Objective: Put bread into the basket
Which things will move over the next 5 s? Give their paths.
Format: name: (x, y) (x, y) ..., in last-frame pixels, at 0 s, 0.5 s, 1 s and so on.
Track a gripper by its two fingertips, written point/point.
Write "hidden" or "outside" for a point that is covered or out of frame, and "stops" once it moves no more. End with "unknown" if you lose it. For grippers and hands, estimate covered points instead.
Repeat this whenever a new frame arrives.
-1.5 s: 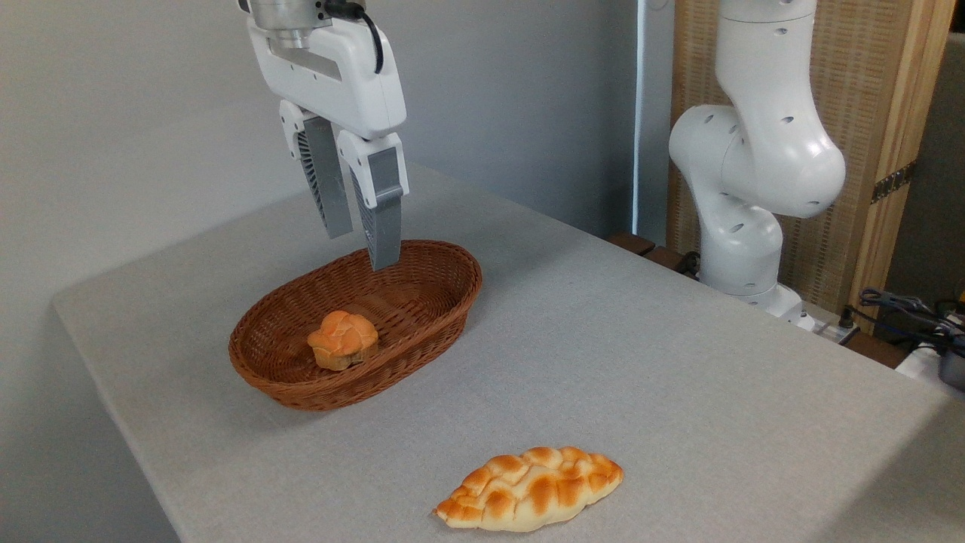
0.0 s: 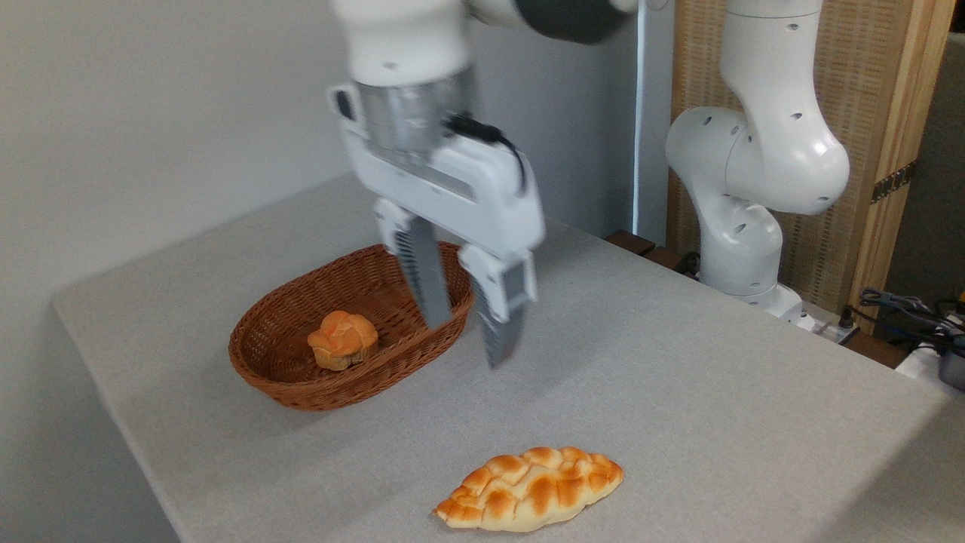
long braided bread loaf: (531, 489) (531, 489) (531, 489) (531, 489) (520, 484) (515, 477) (525, 401) (436, 291) (384, 277) (384, 289) (383, 300)
robot gripper: (437, 326)/(498, 367) (547, 384)/(575, 441) (566, 426)/(589, 488) (553, 451)/(572, 514) (538, 458)/(550, 510) (535, 463)/(543, 496) (544, 388)/(552, 415) (455, 276)/(463, 295) (395, 257)/(407, 277) (384, 255)/(403, 282) (373, 253)/(399, 288)

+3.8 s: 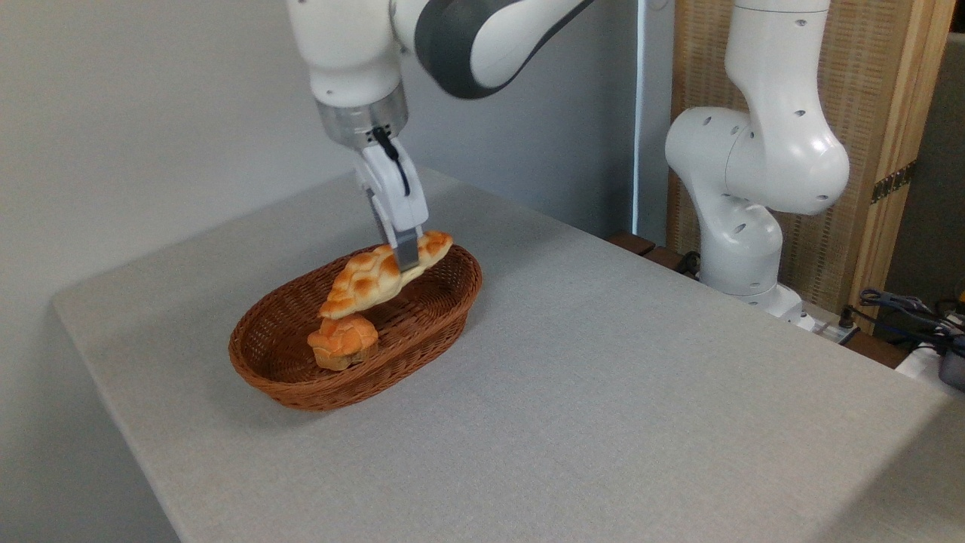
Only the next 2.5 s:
long braided bread loaf: (384, 273) (384, 284) (383, 295) (383, 306) stops
robot gripper: (400, 258)/(409, 275) (389, 256)/(405, 280) (377, 254)/(401, 286) (366, 252)/(397, 291) (361, 243)/(399, 280) (356, 234)/(402, 268)

